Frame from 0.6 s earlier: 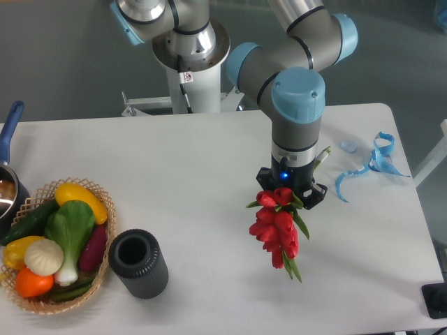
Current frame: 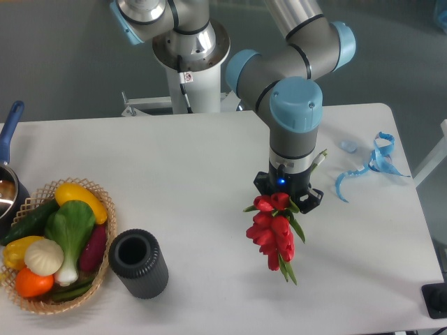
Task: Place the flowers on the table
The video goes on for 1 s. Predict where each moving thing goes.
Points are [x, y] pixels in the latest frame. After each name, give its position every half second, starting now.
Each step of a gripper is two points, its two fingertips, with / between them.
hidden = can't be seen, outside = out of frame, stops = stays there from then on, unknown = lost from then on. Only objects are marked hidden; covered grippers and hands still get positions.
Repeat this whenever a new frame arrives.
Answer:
red tulip bouquet: [280, 221] [274, 225] [258, 237]
black robot gripper: [281, 204]/[293, 208] [276, 210]/[288, 214] [260, 213]/[290, 226]

